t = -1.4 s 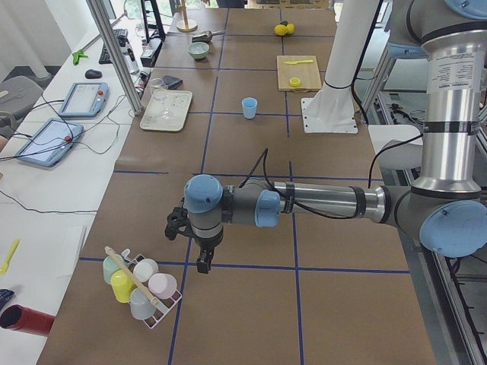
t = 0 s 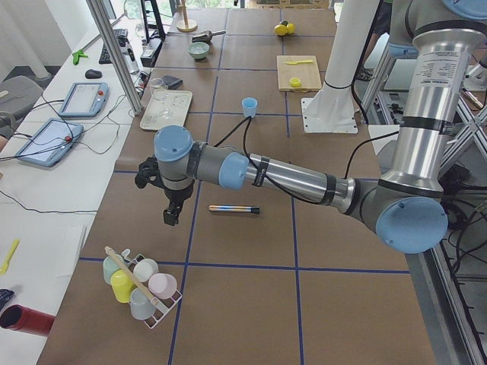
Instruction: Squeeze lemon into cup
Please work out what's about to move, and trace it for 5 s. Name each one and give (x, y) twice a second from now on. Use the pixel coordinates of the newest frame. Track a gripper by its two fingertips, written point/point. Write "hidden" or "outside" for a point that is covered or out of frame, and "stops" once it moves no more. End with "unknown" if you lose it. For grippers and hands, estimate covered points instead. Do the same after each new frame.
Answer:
robot's left gripper: (174, 217)/(186, 193) (175, 197)/(188, 175) (173, 183)/(185, 163) (177, 174)/(187, 154) (185, 168)/(193, 148) stops
robot's right gripper: (235, 11)/(236, 8) (232, 25)/(235, 21) (242, 38)/(245, 35) (260, 55)/(263, 50) (277, 72)/(279, 66) (285, 82)/(286, 74) (292, 85)/(292, 78) stops

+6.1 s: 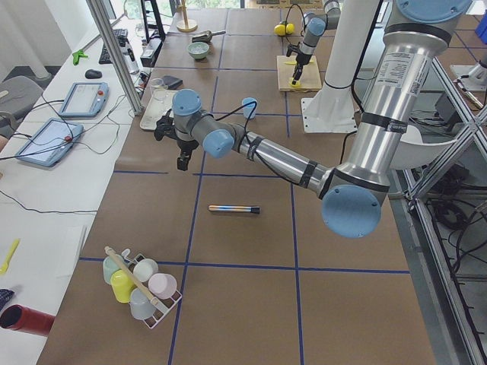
yellow lemon slice: (294, 81) (293, 78) (287, 73) (276, 75) (264, 79) (253, 84) (251, 93) (249, 100) hidden hidden hidden
robot's left gripper: (185, 169)/(193, 149) (185, 168)/(193, 149) (184, 167)/(193, 148) (184, 167)/(193, 148) (184, 168)/(192, 149) (184, 169)/(193, 150) (185, 170)/(193, 151) (184, 170)/(193, 151) (184, 171)/(192, 152) (190, 178)/(198, 160) (197, 198)/(204, 180)
robot's right gripper: (293, 86)/(294, 80) (292, 82)/(292, 77) (285, 76)/(286, 72) (273, 79)/(275, 75) (256, 85)/(258, 81) (247, 96)/(250, 92) (247, 104)/(250, 99) (247, 104)/(250, 99) (247, 103)/(252, 96) (244, 94)/(249, 86) (232, 70)/(236, 62)

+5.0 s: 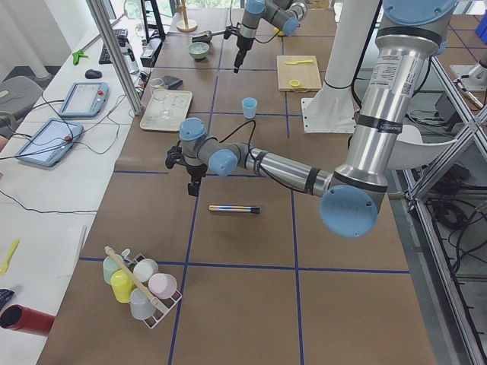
steel muddler with black tip: (234, 209) (234, 209) (234, 209) (234, 209) (234, 209) (234, 209) (234, 209) (234, 209) (234, 209) (229, 198) (216, 177)
robot's left gripper: (197, 198)/(204, 180) (203, 208)/(209, 189) (209, 211)/(214, 193) (214, 215)/(219, 198) (216, 219)/(221, 202) (216, 220)/(221, 202) (218, 219)/(223, 202) (220, 219)/(225, 203) (223, 215)/(224, 209) (222, 205)/(223, 200) (203, 176)/(205, 172)
robot's right gripper: (233, 71)/(237, 63) (218, 43)/(221, 36) (216, 23)/(216, 16) (217, 14)/(216, 8) stops

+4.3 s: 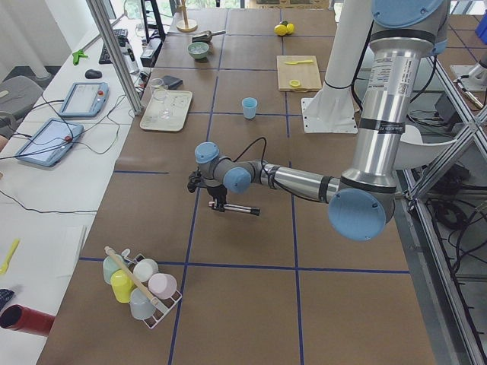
steel muddler with black tip: (234, 208) (222, 187) (209, 165) (216, 127) (222, 89) (227, 78) (232, 76) (236, 75) (240, 78) (244, 82) (247, 85)
robot's left gripper: (222, 211)/(224, 206) (213, 192)/(215, 187) (193, 156)/(195, 151) (190, 111)/(192, 107) (207, 81)/(209, 76) (224, 74)/(225, 68) (229, 74)/(230, 69) (234, 71)/(235, 66) (239, 77)/(241, 73) (241, 79)/(242, 75) (242, 80)/(244, 76)

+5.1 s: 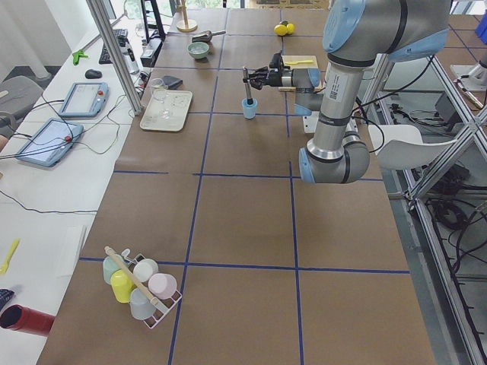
steel muddler with black tip: (247, 86) (248, 89) (248, 91) (249, 93) (248, 88) (247, 77) (243, 73) (240, 75) (235, 87) (229, 106) (226, 130)
robot's left gripper: (242, 80)/(244, 76) (243, 84)/(244, 80) (243, 87)/(245, 84) (244, 89)/(245, 85) (244, 84)/(245, 80) (242, 72)/(245, 69) (238, 65)/(241, 61) (234, 67)/(238, 64) (223, 78)/(227, 75) (213, 102)/(218, 99) (215, 144)/(219, 140)

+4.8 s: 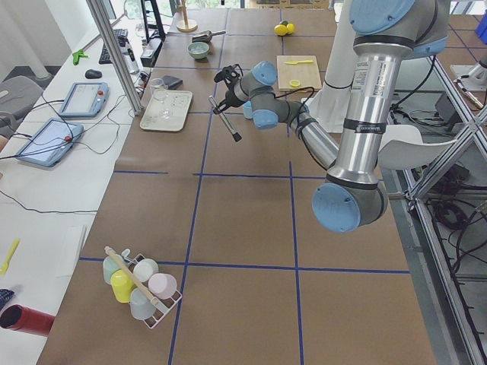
steel muddler with black tip: (225, 119) (227, 153) (228, 187) (228, 194) (228, 201) (228, 208) (230, 211) (231, 213) stops
robot's left gripper: (215, 131)/(219, 128) (215, 166)/(218, 162) (216, 190)/(218, 186) (216, 204)/(217, 199) (217, 213)/(218, 208) (216, 214)/(217, 209) (219, 215)/(220, 210) (221, 218)/(222, 212) (217, 218)/(220, 202) (207, 202)/(212, 186) (187, 200)/(194, 182)

